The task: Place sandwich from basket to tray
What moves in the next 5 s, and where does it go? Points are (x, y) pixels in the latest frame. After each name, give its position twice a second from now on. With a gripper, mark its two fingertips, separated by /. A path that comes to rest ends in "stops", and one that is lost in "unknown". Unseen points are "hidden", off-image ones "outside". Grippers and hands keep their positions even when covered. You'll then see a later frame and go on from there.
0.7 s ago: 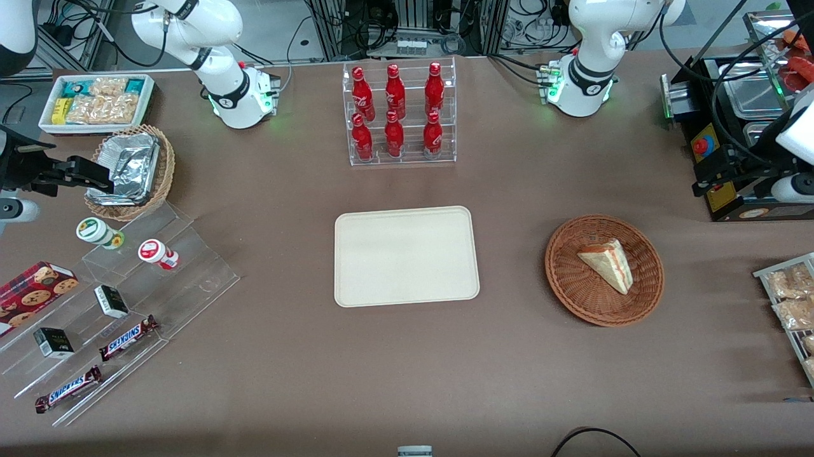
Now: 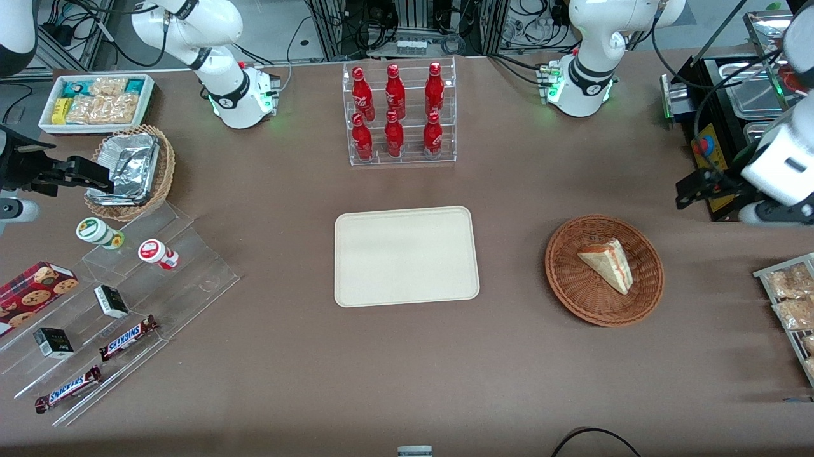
triangular sandwich: (608, 264) (608, 264) (608, 264) (608, 264) (608, 264) (608, 264) (609, 267) (594, 269) (538, 265) (482, 260) (427, 256)
gripper: (680, 205)/(732, 205) (639, 245)/(679, 236) (622, 253)/(652, 237) (611, 262)/(637, 243) (607, 265)/(631, 245) (599, 267)/(623, 248) (603, 266)/(613, 259) (612, 263)/(618, 259) (559, 254)/(567, 252) (473, 242)/(480, 241) (419, 243)/(426, 243)

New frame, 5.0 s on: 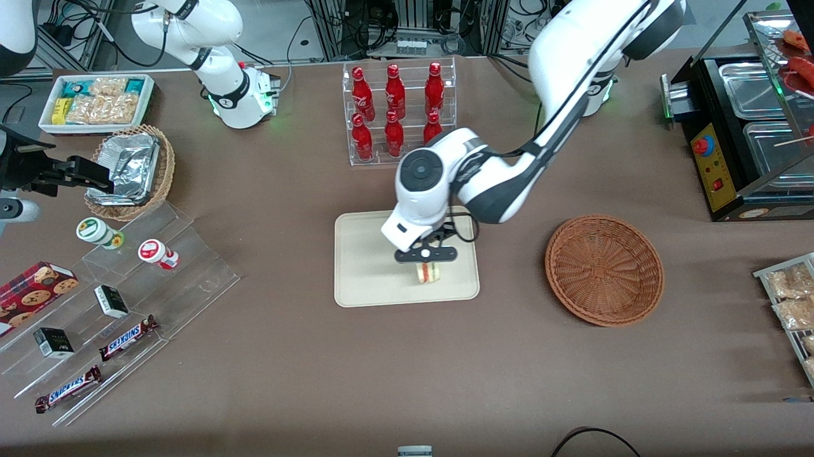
triangular sandwich: (427, 256) (419, 257) (410, 258) stops
gripper: (422, 243)/(429, 243) (412, 244)/(418, 244) (405, 247)/(412, 247) (401, 248)/(413, 248) (391, 253)/(426, 250) (452, 241)/(493, 228) (533, 219)/(577, 206) (610, 207)/(658, 197) (649, 194)/(699, 186) (687, 177)/(740, 172) (684, 180)/(737, 176)

